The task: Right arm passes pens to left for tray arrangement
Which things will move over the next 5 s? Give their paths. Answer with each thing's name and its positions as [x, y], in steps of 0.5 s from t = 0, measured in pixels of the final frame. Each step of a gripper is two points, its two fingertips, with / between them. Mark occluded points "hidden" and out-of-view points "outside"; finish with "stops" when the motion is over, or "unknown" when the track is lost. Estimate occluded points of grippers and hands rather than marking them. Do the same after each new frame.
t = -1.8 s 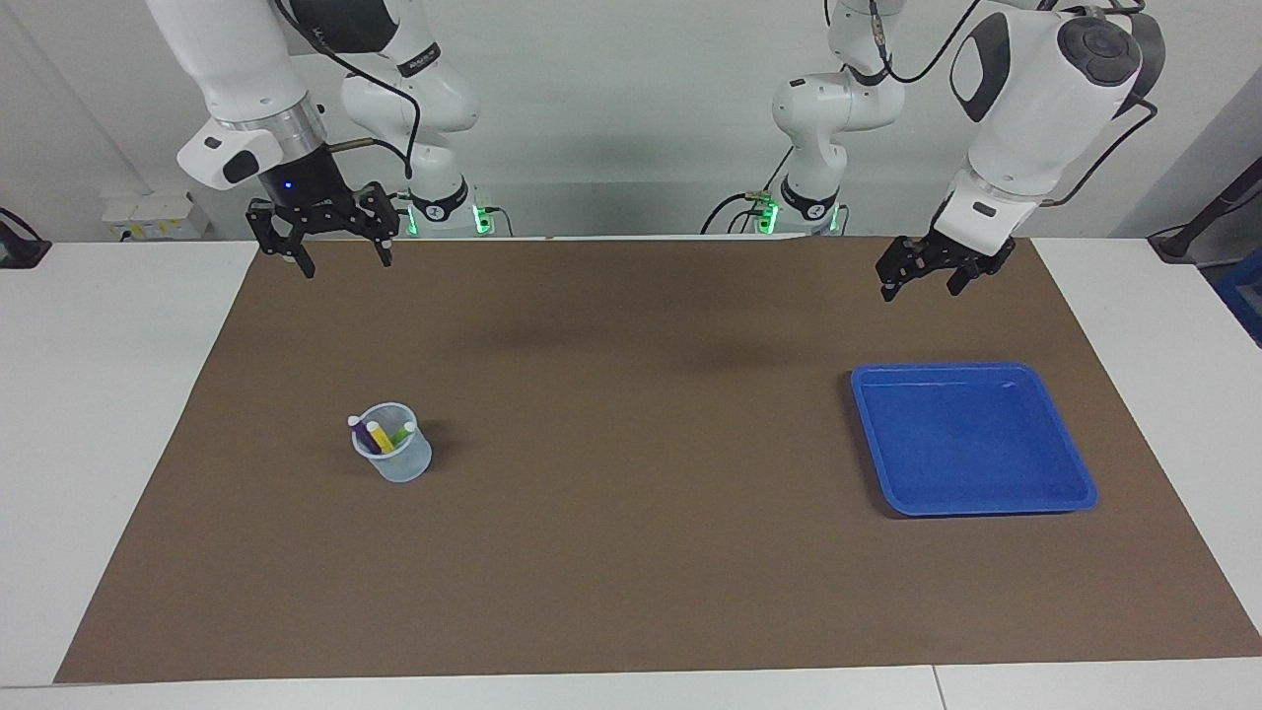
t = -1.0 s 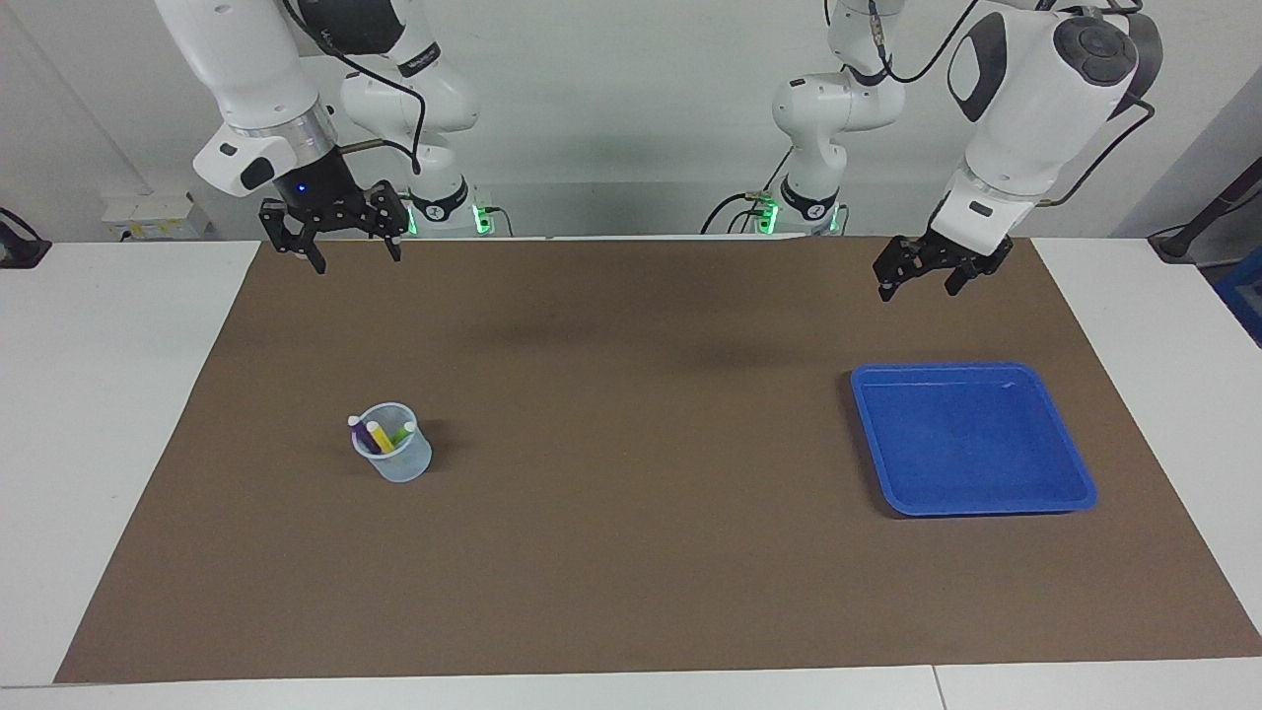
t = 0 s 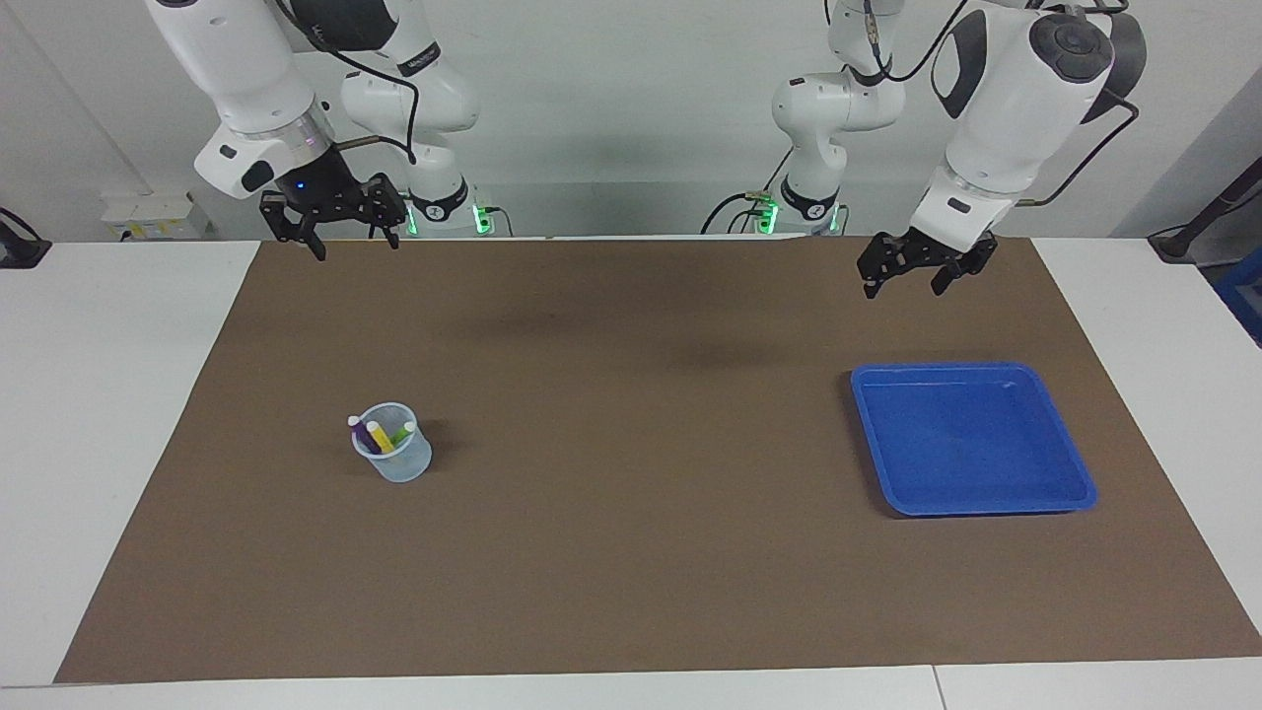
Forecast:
robot's left gripper: [873, 294]/[935, 289] [848, 296]/[905, 282] [811, 309]/[851, 286] [757, 320]/[776, 286] [740, 332]/[737, 293] [738, 344]/[726, 304] [724, 340]/[712, 300] stops
robot's right gripper: [325, 255]/[393, 244] [321, 255]/[388, 245] [321, 255]/[389, 244] [326, 272]/[392, 260] [320, 332]/[385, 315] [310, 390]/[370, 361] [324, 416]/[377, 380] [330, 428]/[375, 393] [333, 431]/[369, 403] [341, 436]/[369, 413] [344, 439]/[369, 419]

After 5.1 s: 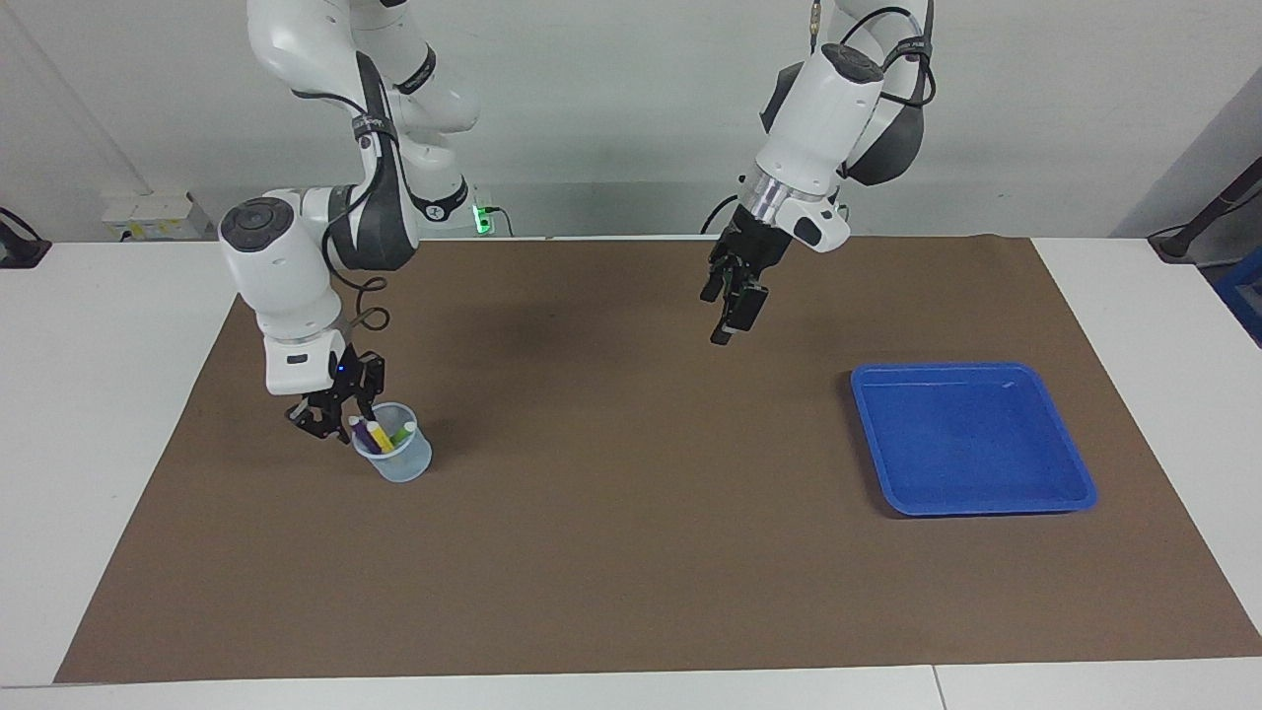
purple pen: [375, 446] [375, 446] [370, 443] [351, 413] [360, 348] [481, 340] [570, 331] [621, 330] stops
robot's left gripper: [720, 342]/[707, 303] [722, 343]/[709, 304] [724, 344]/[711, 305] [729, 346]/[715, 306] [724, 344]/[711, 304] [724, 344]/[711, 304] [688, 329]/[674, 289] [649, 322]/[628, 285] [639, 335]/[616, 297] [632, 342]/[608, 303] [630, 347]/[612, 319]
robot's right gripper: [345, 440]/[369, 420] [352, 437]/[364, 427] [352, 433]/[361, 425] [329, 405]/[339, 396] [331, 335]/[343, 327] [463, 322]/[475, 315] [541, 315]/[552, 309] [596, 312]/[607, 307] [595, 314]/[606, 308] [603, 315]/[615, 310] [607, 316]/[618, 310]

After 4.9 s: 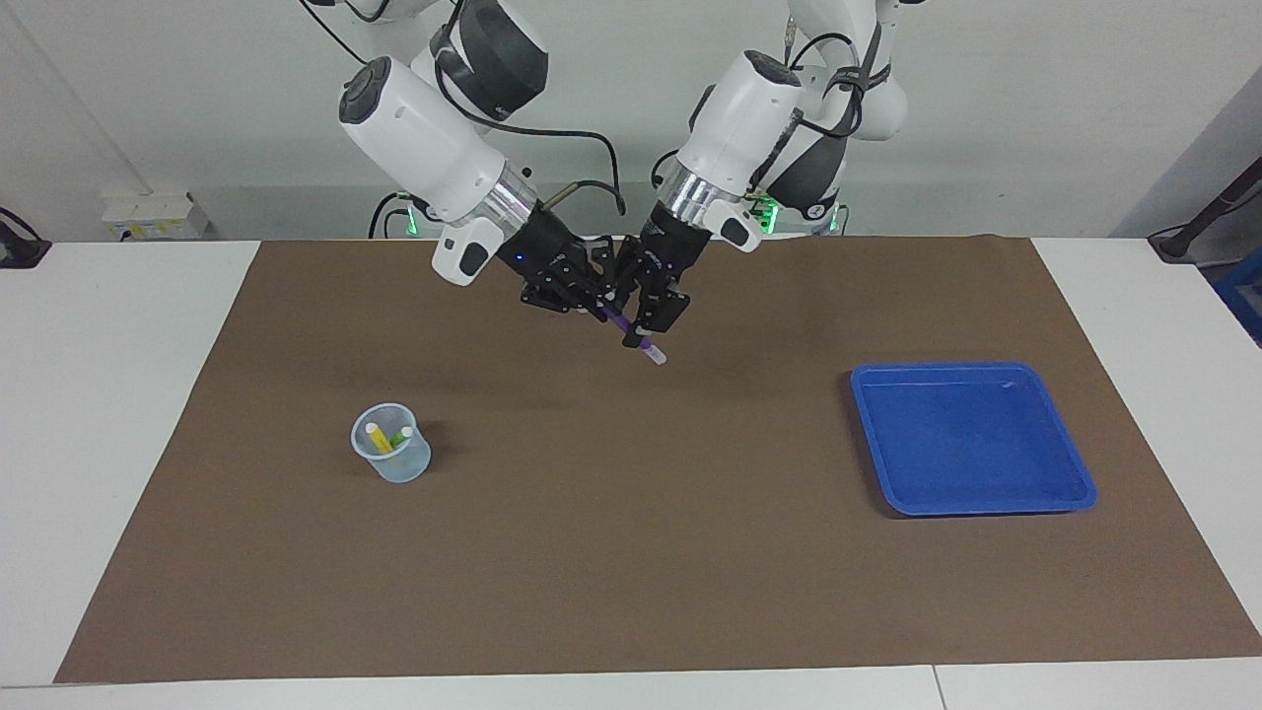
purple pen: [631, 331] [630, 329] [629, 326] [634, 328] [670, 339] [754, 353] [846, 346] [919, 345] [944, 369] [930, 410] [915, 434]
yellow pen: [387, 448] [387, 448] [387, 448] [387, 448] [387, 448] [387, 448] [387, 448] [387, 448] [387, 448] [386, 445] [373, 426]
robot's left gripper: [630, 346]/[611, 317] [628, 344]/[622, 336] [628, 344]/[623, 336] [628, 342]/[623, 335] [664, 354]/[662, 346] [746, 368]/[747, 360] [844, 357]/[849, 351] [914, 348]/[923, 346] [937, 369]/[948, 368] [921, 413]/[931, 412] [908, 439]/[918, 438]
robot's right gripper: [607, 316]/[618, 310] [606, 318]/[617, 313] [607, 318]/[618, 313] [577, 331]/[623, 309] [445, 366]/[510, 343] [332, 419]/[397, 389] [352, 430]/[403, 406] [357, 432]/[387, 418] [364, 435]/[387, 424] [370, 433]/[381, 427] [352, 407]/[364, 401]

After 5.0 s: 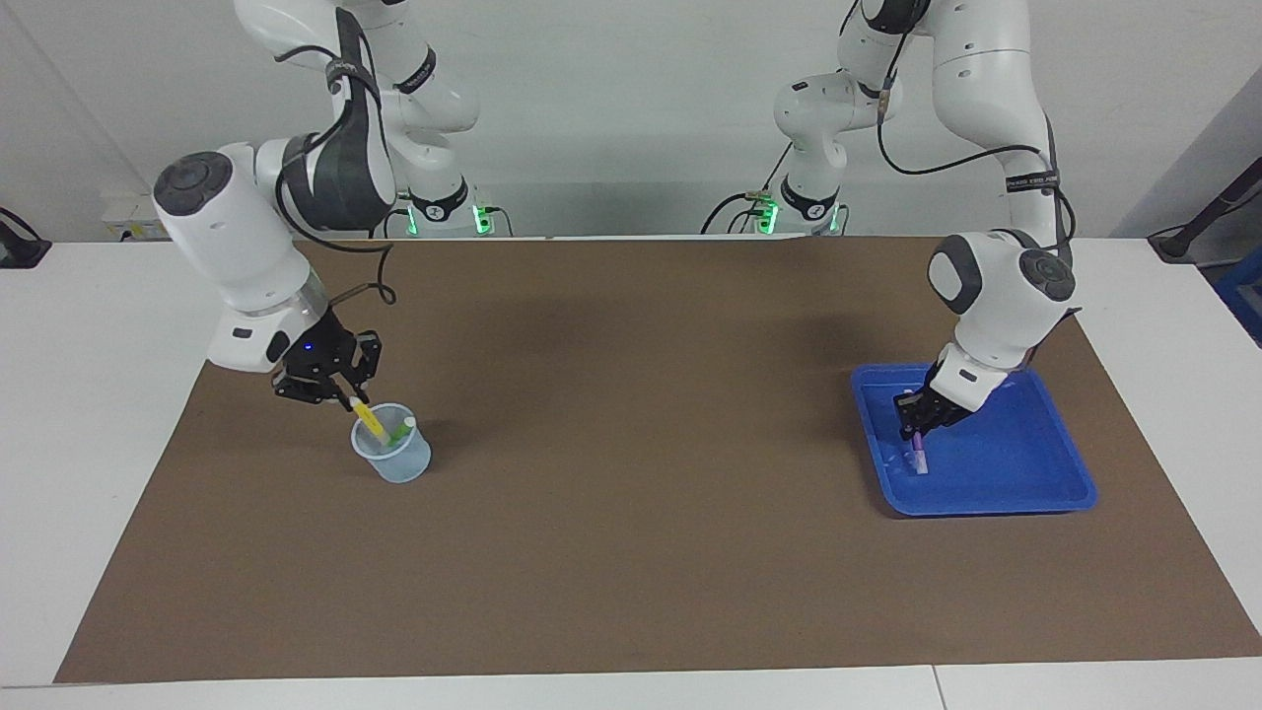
yellow pen: [373, 426] [364, 340] [462, 329] [524, 336] [581, 341] [615, 343] [625, 343] stops
robot's left gripper: [908, 439]/[917, 439] [900, 443]/[910, 442] [885, 435]/[916, 434] [895, 411]/[942, 403] [844, 400]/[881, 375] [788, 400]/[804, 358] [706, 388]/[699, 341] [648, 375]/[636, 330] [633, 375]/[621, 335] [634, 374]/[627, 352] [631, 369]/[629, 360]
robot's right gripper: [351, 406]/[363, 400] [337, 319]/[350, 314] [436, 309]/[448, 306] [497, 318]/[507, 315] [556, 322]/[566, 320] [595, 323]/[605, 323] stops

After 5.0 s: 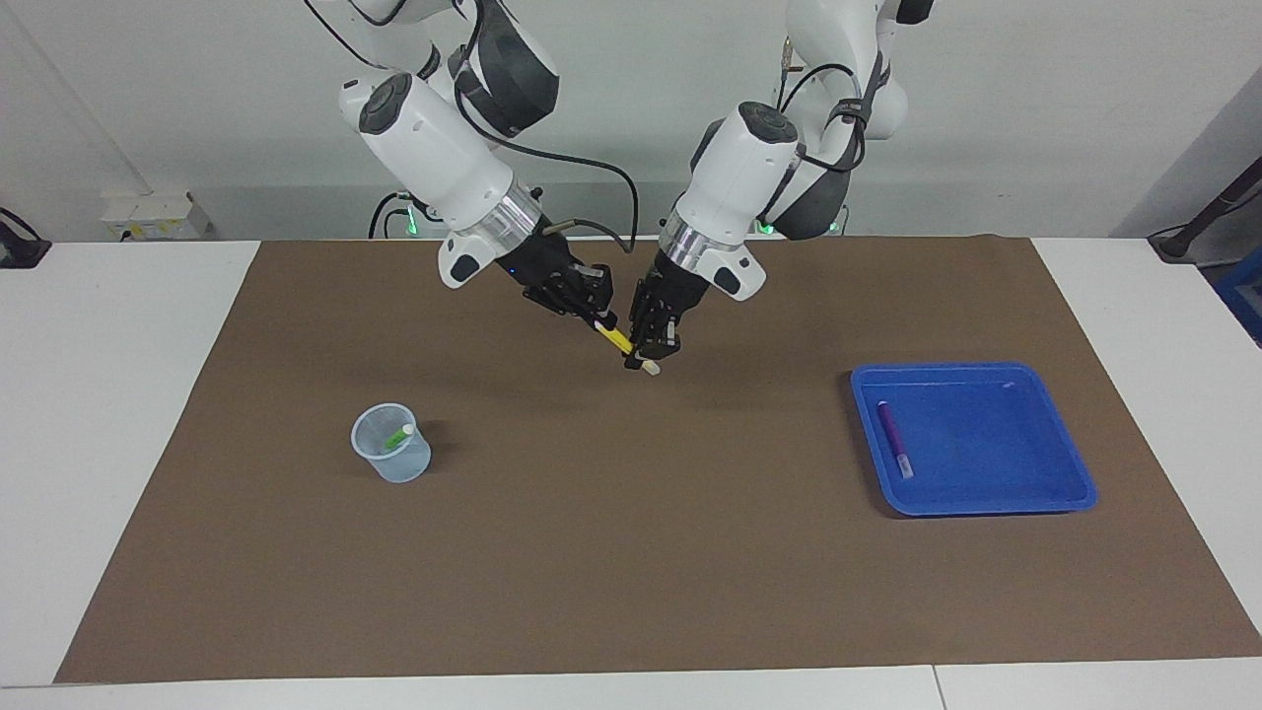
yellow pen: [625, 347] [627, 347] [685, 356] [781, 365] [878, 363] [942, 363] [981, 386] [969, 414] [958, 434] [952, 436] [949, 442]
robot's left gripper: [631, 369]/[629, 360] [632, 368]/[629, 360] [685, 380]/[685, 371] [784, 386]/[787, 378] [878, 384]/[883, 378] [940, 383]/[948, 380] [977, 404]/[987, 402] [970, 439]/[980, 438] [954, 454]/[964, 453] [948, 453]/[958, 453] [939, 454]/[964, 452]
robot's right gripper: [602, 326]/[612, 325] [575, 330]/[613, 326] [457, 366]/[509, 356] [384, 409]/[439, 396] [384, 421]/[434, 406] [393, 421]/[425, 411] [388, 424]/[414, 417] [390, 428]/[418, 420] stops

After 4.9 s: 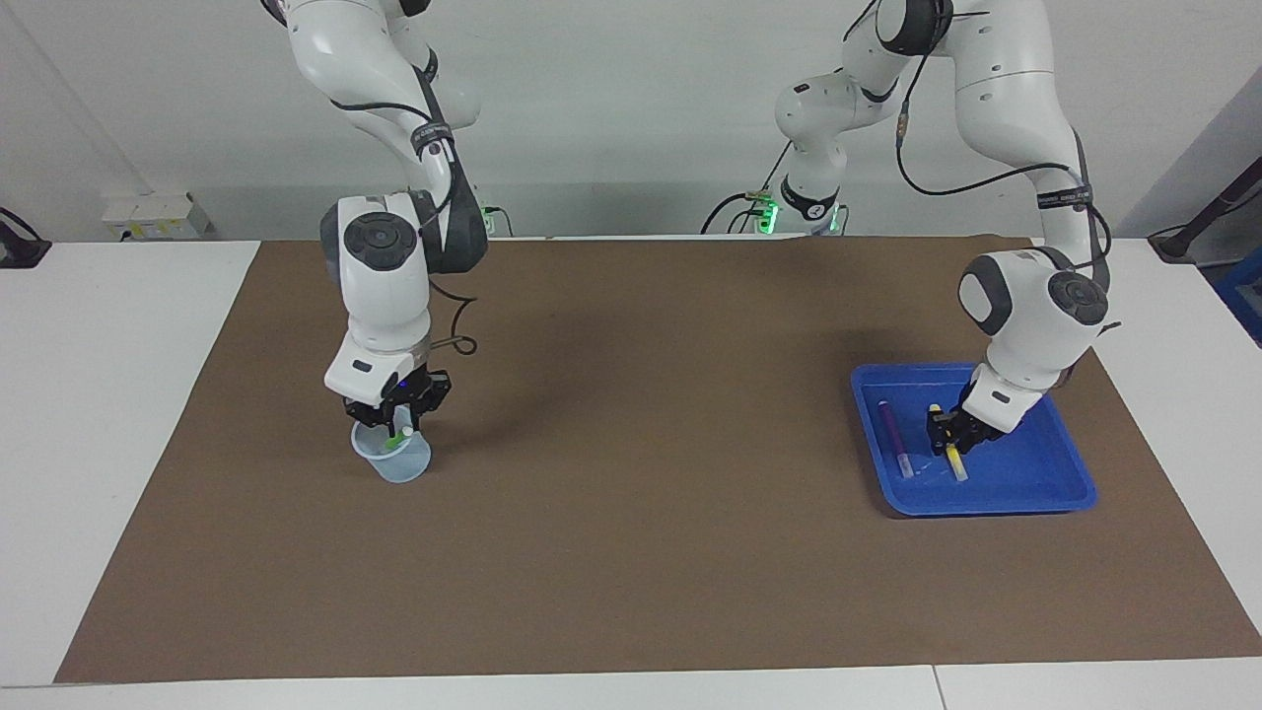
green pen: [396, 440] [398, 438] [399, 437] [400, 434] [380, 398] [399, 349] [476, 328] [552, 329] [592, 333] [607, 333] [615, 330]
robot's left gripper: [940, 454]/[962, 452] [940, 453]/[966, 451] [960, 442]/[988, 439] [924, 427]/[952, 416] [825, 416]/[850, 384] [753, 403]/[769, 359] [663, 377]/[660, 327] [622, 365]/[611, 317] [609, 362]/[594, 314] [605, 359]/[595, 330] [606, 350]/[605, 346]
robot's right gripper: [392, 433]/[413, 427] [395, 433]/[417, 428] [396, 434]/[416, 430] [398, 433]/[410, 430] [375, 400]/[389, 396] [378, 322]/[393, 319] [452, 314]/[464, 313] [530, 318]/[540, 318] [569, 321]/[579, 321] [582, 324]/[593, 324] [585, 323]/[595, 323]

